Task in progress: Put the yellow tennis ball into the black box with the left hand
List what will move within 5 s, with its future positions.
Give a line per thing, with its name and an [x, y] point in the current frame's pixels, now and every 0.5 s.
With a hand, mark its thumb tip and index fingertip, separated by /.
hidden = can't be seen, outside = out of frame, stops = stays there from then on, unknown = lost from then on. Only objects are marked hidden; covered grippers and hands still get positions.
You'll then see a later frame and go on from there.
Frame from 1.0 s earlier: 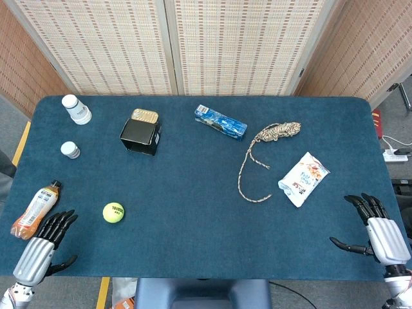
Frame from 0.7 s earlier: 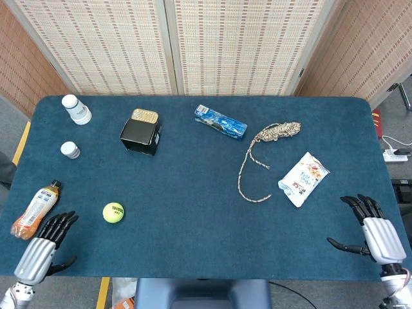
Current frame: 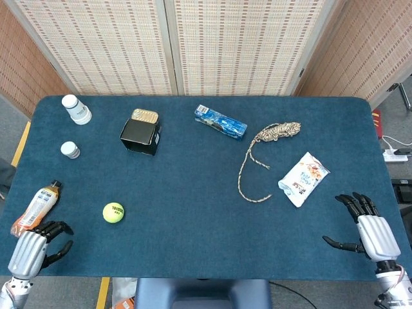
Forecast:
yellow tennis ball: [113, 212] [113, 212] [113, 212] [113, 212] [114, 210] [120, 197] [128, 182] [132, 175] [136, 167] [142, 160] [142, 147]
left robot hand: [71, 241]/[73, 233] [76, 250]/[73, 251] [102, 249]/[98, 253] [114, 237]/[109, 242] [118, 230]/[114, 234] [122, 214]/[118, 218] [128, 197]/[123, 202] [137, 189]/[133, 193] [142, 180]/[138, 178] [150, 179]/[148, 163] [148, 175]/[146, 152]

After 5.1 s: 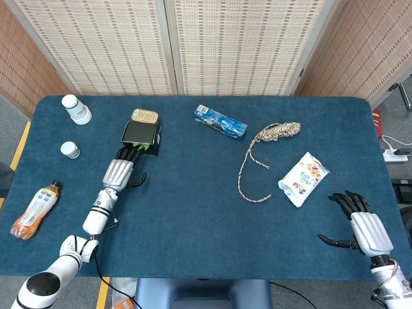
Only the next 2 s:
left robot hand: [145, 173]/[142, 149] [145, 175]/[141, 152] [134, 178]/[131, 155] [89, 206]/[87, 189] [37, 232]/[33, 225]
right robot hand: [318, 235]/[328, 198] [319, 235]/[329, 197] [320, 236]/[330, 197] [321, 242]/[330, 202] [317, 246]/[325, 206]

